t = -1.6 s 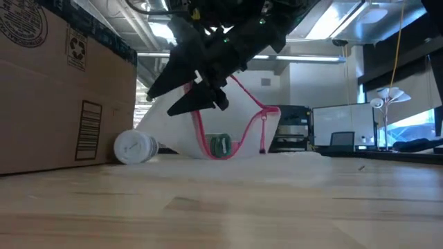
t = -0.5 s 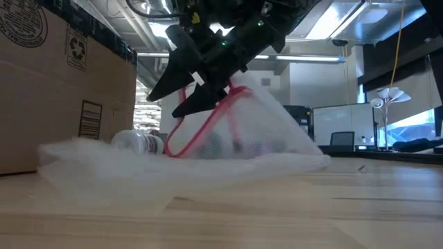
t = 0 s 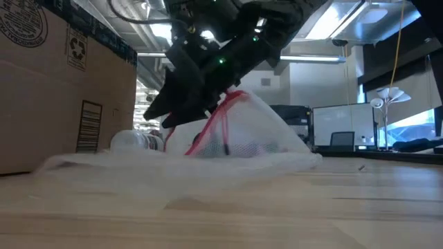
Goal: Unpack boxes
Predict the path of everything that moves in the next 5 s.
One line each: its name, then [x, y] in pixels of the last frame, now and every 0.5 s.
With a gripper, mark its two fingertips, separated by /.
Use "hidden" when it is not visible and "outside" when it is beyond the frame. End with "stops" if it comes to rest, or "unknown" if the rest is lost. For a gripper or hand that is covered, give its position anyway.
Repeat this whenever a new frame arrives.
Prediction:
cardboard box: [62, 91] [63, 91] [63, 91] [66, 91] [71, 89] [75, 87] [77, 87] [76, 86] [82, 86] stops
white pill bottle: [137, 147] [151, 147] [166, 147] [182, 148] [200, 149] [206, 149] [204, 149] [205, 143] [216, 111] [222, 100] [206, 110]
mesh pouch with pink zipper: [230, 123] [231, 122] [232, 122] [228, 120] [217, 117] [213, 116] stops
bubble wrap sheet: [173, 173] [201, 172] [229, 171] [265, 169] [312, 167] [332, 166] [331, 164] [335, 166] [331, 167] stops
green bottle: [205, 146] [208, 146] [212, 145] [216, 145] [223, 145] stops
left gripper: [188, 86]/[194, 86] [187, 81]/[193, 81] [186, 76]/[192, 76] [184, 72]/[190, 72] [181, 68]/[187, 68] [182, 72]/[188, 72] [185, 71]/[190, 71] [184, 65]/[190, 65] [186, 64]/[192, 64] stops
right gripper: [144, 118]/[163, 127] [149, 125]/[165, 131] [153, 132]/[168, 135] [163, 133]/[178, 135] [181, 123]/[198, 131] [192, 133]/[215, 136] [197, 152]/[226, 147] [206, 150]/[234, 142] [222, 115]/[245, 110] [226, 106]/[246, 100] [201, 100]/[221, 104]

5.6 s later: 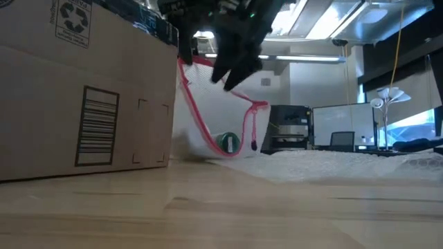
white pill bottle: [188, 143] [188, 144] [188, 144] [188, 144] [187, 142] [191, 134] [199, 123] [210, 114] [234, 112] [213, 103] [207, 107]
mesh pouch with pink zipper: [211, 115] [212, 115] [213, 115] [212, 114] [212, 113] [218, 103] [227, 87] [237, 75] [254, 75] [244, 72] [239, 75]
green bottle: [225, 143] [225, 144] [226, 144] [227, 143] [219, 141] [217, 127] [223, 107] [231, 91] [253, 93] [231, 87] [222, 91]
small red container: hidden hidden hidden hidden hidden hidden hidden [259, 80] [274, 81] [258, 78] [248, 81]
right gripper: [213, 83]/[226, 91] [242, 93]/[252, 99] [265, 104]/[272, 110] [259, 112]/[264, 118] [254, 106]/[257, 109] [253, 75]/[256, 77] [254, 33]/[258, 34] [257, 0]/[262, 0] [269, 0]/[274, 0] [255, 0]/[260, 0] [244, 2]/[249, 4]

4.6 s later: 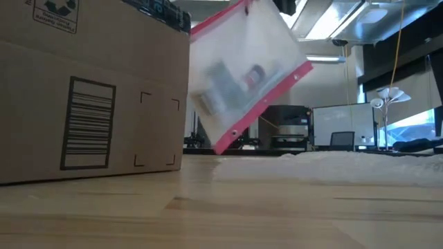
white pill bottle: [206, 101] [208, 109] [197, 106] [187, 103] [180, 101] [188, 99] [196, 109] [204, 117] [209, 119] stops
mesh pouch with pink zipper: [241, 71] [239, 76] [234, 75] [229, 74] [225, 72] [223, 71] [229, 78] [239, 82] [244, 83] stops
green bottle: [225, 86] [221, 93] [213, 91] [205, 89] [200, 87] [204, 84] [210, 92] [222, 101] [227, 104] stops
small red container: [253, 77] [247, 82] [240, 83] [233, 84] [228, 84] [231, 81] [239, 88] [250, 92] [254, 92] stops
left gripper: outside outside outside outside [228, 17]/[232, 15] [230, 14]/[235, 12] [230, 12]/[234, 9] [228, 11]/[232, 9] [229, 15]/[234, 12] [232, 22]/[237, 18] [235, 28]/[241, 23]
right gripper: [251, 0]/[255, 0] [243, 2]/[247, 5] [245, 3]/[249, 6] [248, 5]/[252, 7] [250, 6]/[254, 8] [252, 6]/[256, 8] [253, 11]/[257, 14] stops

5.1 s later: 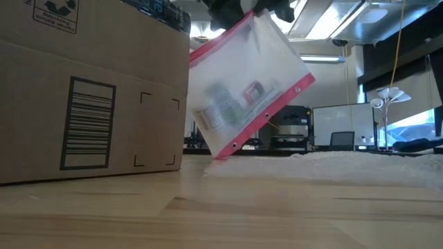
white pill bottle: [211, 117] [214, 117] [205, 116] [207, 108] [213, 106] [218, 109] [221, 112] [225, 116] [234, 137] [239, 147] [239, 147]
mesh pouch with pink zipper: [244, 83] [244, 83] [247, 84] [261, 83] [267, 81] [271, 82] [275, 85] [278, 87] [298, 117] [311, 147] [311, 147]
bubble wrap sheet: [328, 168] [328, 168] [328, 168] [328, 168] [328, 168] [324, 168] [319, 167] [314, 167] [294, 164] [301, 164] [301, 164]
green bottle: [226, 104] [229, 103] [225, 104] [229, 102] [235, 99] [240, 101] [243, 105] [247, 108] [250, 127] hidden hidden
small red container: [253, 92] [255, 91] [254, 95] [264, 98] [270, 95] [275, 96] [279, 99] [283, 101] [289, 134] hidden hidden
left gripper: [235, 29]/[242, 24] [234, 29]/[240, 24] [217, 38]/[223, 35] [176, 62]/[180, 60] [171, 66]/[175, 64] [170, 67]/[176, 66] [170, 67]/[177, 67] [170, 68]/[179, 68] [162, 61]/[178, 61] [156, 52]/[173, 52] [149, 45]/[166, 45]
right gripper: [253, 10]/[258, 13] [254, 11]/[258, 14] [262, 13]/[266, 16] [287, 16]/[292, 18] [295, 11]/[299, 13] [298, 11]/[302, 14] [300, 13]/[304, 15] [301, 14]/[306, 16] [306, 17]/[325, 17] [302, 17]/[323, 16] [289, 12]/[312, 15]

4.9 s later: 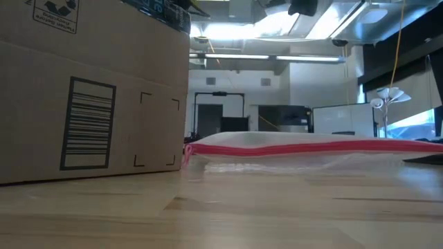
cardboard box: [89, 86] [89, 86] [89, 86] [89, 86] [97, 82] [104, 74] [101, 74] [96, 80] [91, 83] stops
mesh pouch with pink zipper: [311, 147] [311, 147] [311, 147] [311, 147] [311, 147] [311, 144] [304, 145] [300, 147] stops
bubble wrap sheet: [301, 164] [301, 164] [301, 164] [301, 164] [301, 164] [293, 163] [276, 162] [269, 163] stops
right gripper: [290, 14]/[313, 16] [286, 6]/[307, 10] [285, 1]/[305, 6] [285, 0]/[305, 5] [286, 0]/[305, 5] [295, 3]/[316, 6] [313, 23]/[325, 26] [323, 49]/[328, 52] [325, 73]/[330, 74] [291, 54]/[316, 55] [260, 27]/[284, 33]

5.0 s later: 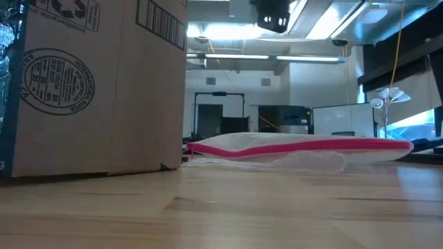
cardboard box: [92, 83] [97, 84] [102, 84] stops
gray box cutter: hidden hidden hidden hidden hidden hidden hidden hidden [426, 134] [388, 50] hidden
right gripper: [260, 27]/[284, 33] [241, 37]/[267, 42] [232, 47]/[257, 51] [272, 30]/[296, 36] outside outside outside outside [438, 135]/[440, 135] [417, 59]/[429, 51] outside

